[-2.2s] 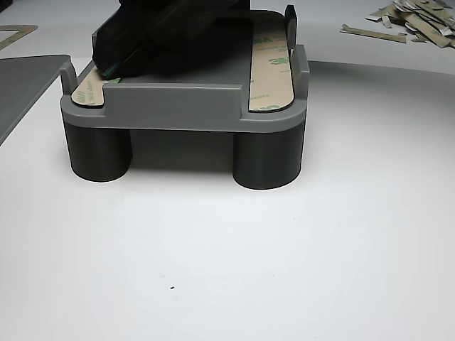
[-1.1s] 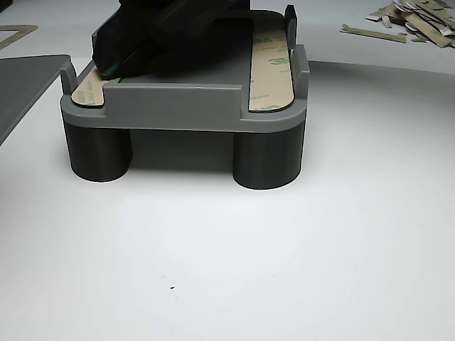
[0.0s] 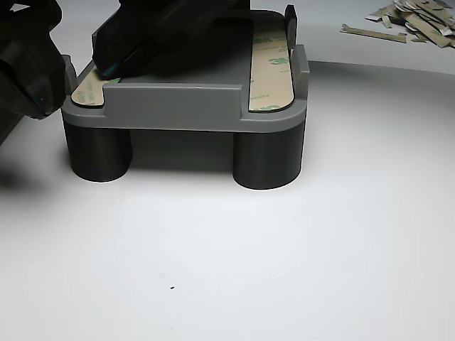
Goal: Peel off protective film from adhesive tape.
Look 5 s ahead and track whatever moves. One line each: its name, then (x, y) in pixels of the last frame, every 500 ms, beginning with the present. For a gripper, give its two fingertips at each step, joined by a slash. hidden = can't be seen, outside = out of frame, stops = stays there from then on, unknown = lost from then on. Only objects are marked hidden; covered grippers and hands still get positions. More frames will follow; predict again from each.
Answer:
left gripper: (38, 119)/(46, 116) (48, 127)/(55, 124) (55, 129)/(62, 126) (61, 130)/(68, 126) (64, 129)/(71, 125) (66, 128)/(73, 125) (67, 128)/(74, 124) (67, 129)/(74, 125) (66, 129)/(73, 126) (66, 129)/(73, 126) (67, 126)/(74, 122)

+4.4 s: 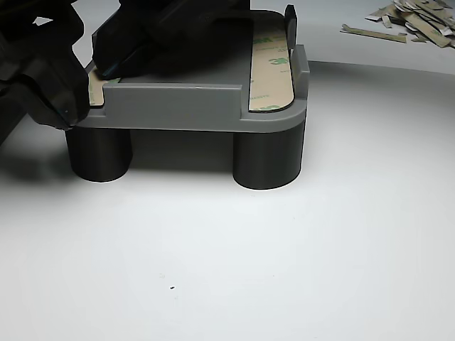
left gripper: (66, 130)/(73, 126) (67, 126)/(74, 123) (66, 123)/(73, 120) (65, 121)/(72, 118) (64, 119)/(71, 115) (65, 116)/(73, 113) (67, 113)/(74, 111) (68, 108)/(75, 105) (70, 102)/(77, 99) (69, 110)/(76, 106) (66, 112)/(74, 108)

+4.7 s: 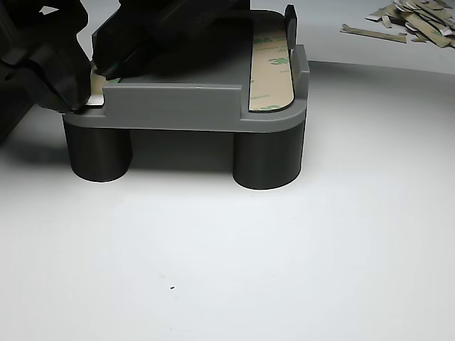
left gripper: (68, 113)/(75, 109) (65, 111)/(72, 108) (62, 109)/(69, 106) (61, 107)/(68, 104) (67, 100)/(74, 97) (71, 98)/(78, 95) (72, 100)/(80, 96) (71, 103)/(78, 99) (66, 107)/(73, 104) (60, 104)/(67, 101) (46, 71)/(54, 67)

